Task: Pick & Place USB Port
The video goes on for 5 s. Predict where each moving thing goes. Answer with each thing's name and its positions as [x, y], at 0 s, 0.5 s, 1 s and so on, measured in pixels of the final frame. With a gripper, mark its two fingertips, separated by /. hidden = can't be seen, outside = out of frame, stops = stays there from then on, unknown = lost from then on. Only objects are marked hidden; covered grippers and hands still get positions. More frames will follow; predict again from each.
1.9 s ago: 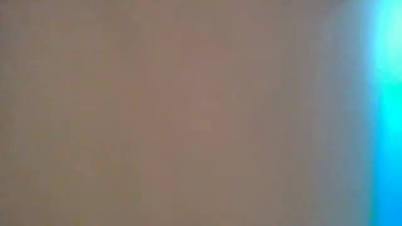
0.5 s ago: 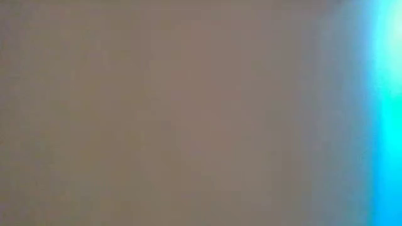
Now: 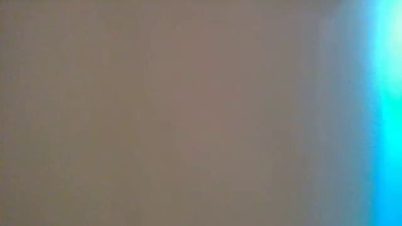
white plastic bin: [179, 113] [179, 113] [179, 113] [179, 113] [179, 113] [179, 113] [179, 113] [179, 113] [160, 115] [145, 117] [143, 118]

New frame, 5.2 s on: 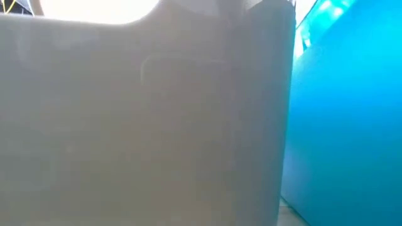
white plastic bin: [143, 118] [143, 118] [143, 118] [143, 118] [143, 118] [140, 114] [137, 109] [111, 109] [86, 112] stops
beige corrugated hose: [88, 31] [88, 31] [88, 31] [88, 31] [88, 31] hidden hidden [154, 72] [148, 75] [141, 78] [141, 78]

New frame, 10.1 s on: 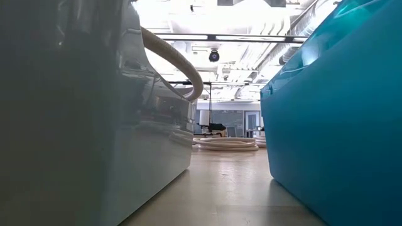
blue plastic bin: [343, 119] [343, 119] [343, 119] [345, 119] [350, 119] stops
black robot gripper: outside outside outside outside outside outside [327, 116]/[352, 116] [325, 126]/[350, 126] [329, 126]/[352, 126] [339, 117]/[359, 117] [348, 107]/[365, 107]

